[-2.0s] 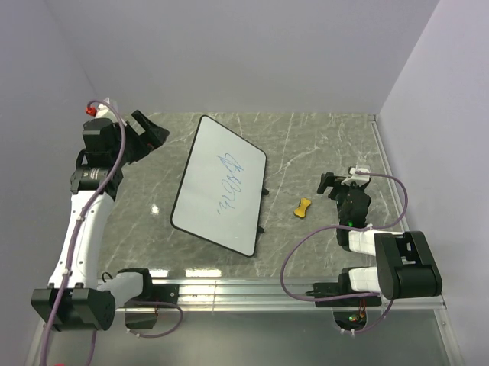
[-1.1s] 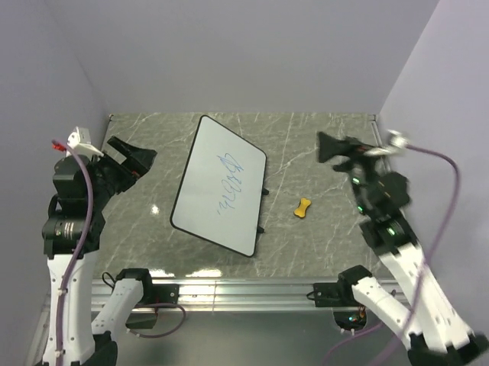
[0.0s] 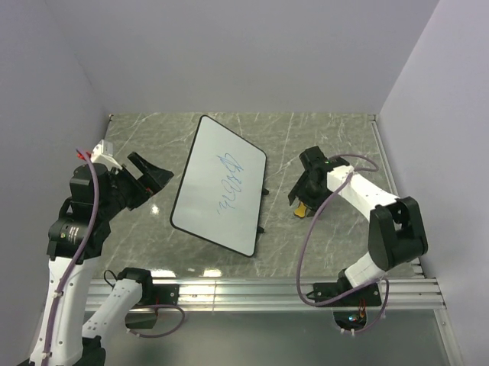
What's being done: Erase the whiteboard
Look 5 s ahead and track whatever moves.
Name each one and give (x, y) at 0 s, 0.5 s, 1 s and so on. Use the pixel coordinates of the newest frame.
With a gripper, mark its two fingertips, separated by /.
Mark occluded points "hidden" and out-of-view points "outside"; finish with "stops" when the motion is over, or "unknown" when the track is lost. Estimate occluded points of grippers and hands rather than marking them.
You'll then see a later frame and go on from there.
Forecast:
yellow bone-shaped eraser: (303, 207) (303, 207) (303, 207) (296, 197) (275, 171) (247, 165) (219, 156) (228, 163) (239, 172) (215, 149) (237, 158)
robot's left gripper: (151, 188)/(171, 172) (149, 189)/(170, 173) (147, 189)/(169, 173) (153, 182)/(176, 169) (174, 172)/(194, 164) (195, 168)/(202, 166) (201, 164)/(202, 164) (200, 164)/(201, 164) (201, 162)/(202, 162) stops
robot's right gripper: (293, 205)/(308, 215) (296, 206)/(310, 213) (300, 209)/(307, 212) (292, 198)/(298, 200) (273, 172)/(278, 175) (245, 166)/(250, 169) (217, 157)/(222, 160) (232, 170)/(236, 173) (240, 176)/(244, 178) (207, 149)/(211, 153) (242, 162)/(246, 166)

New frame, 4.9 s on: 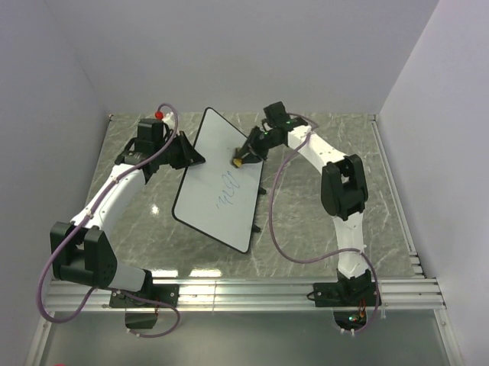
yellow bone-shaped eraser: (237, 158) (240, 161) (226, 144) (240, 168) (241, 184) (219, 181) (238, 188) (235, 179) (226, 177) (216, 193) (199, 205)
robot's right gripper: (235, 160)/(239, 163) (250, 178)/(255, 181) (220, 140)/(224, 144) (242, 175)/(246, 179) (235, 187)/(240, 190) (212, 180)/(217, 183) (238, 192)/(243, 196) (228, 171)/(233, 174) (230, 179)/(235, 182) (230, 202)/(235, 205) (194, 207)/(200, 210)

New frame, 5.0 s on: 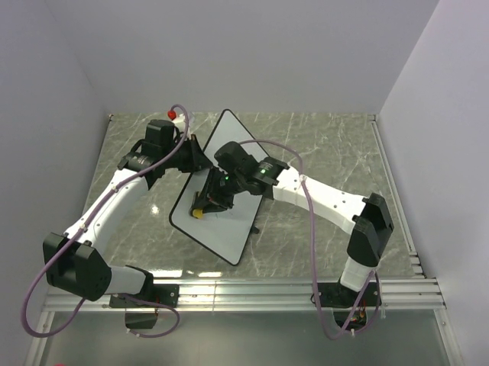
yellow bone-shaped eraser: (197, 206) (230, 229) (232, 225) (224, 200) (245, 189) (235, 151) (229, 133) (283, 173) (299, 197) stops
robot's left gripper: (211, 165)/(212, 164) (212, 164)/(214, 164) (212, 164)/(213, 164) (208, 165)/(209, 165) (208, 166)/(209, 166) (205, 165)/(207, 165) (206, 163)/(208, 163) (213, 163)/(215, 163) (207, 164)/(212, 164) (196, 170)/(207, 170) (190, 171)/(202, 171)
robot's right gripper: (195, 208)/(200, 211) (227, 230)/(232, 234) (228, 226)/(234, 229) (216, 194)/(221, 198) (246, 195)/(250, 198) (230, 150)/(234, 154) (220, 132)/(223, 136) (287, 171)/(290, 175) (296, 194)/(311, 206) (297, 176)/(313, 188) (295, 168)/(315, 182)

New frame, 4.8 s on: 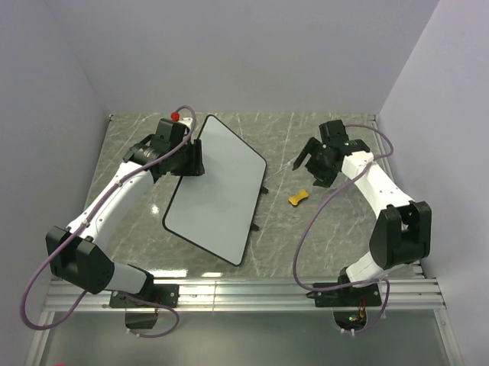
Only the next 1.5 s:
robot's left gripper: (191, 171)/(204, 171) (187, 165)/(202, 166) (182, 146)/(203, 146) (152, 132)/(181, 124)
robot's right gripper: (295, 169)/(314, 183) (296, 169)/(315, 182) (297, 165)/(318, 179) (316, 134)/(335, 146)

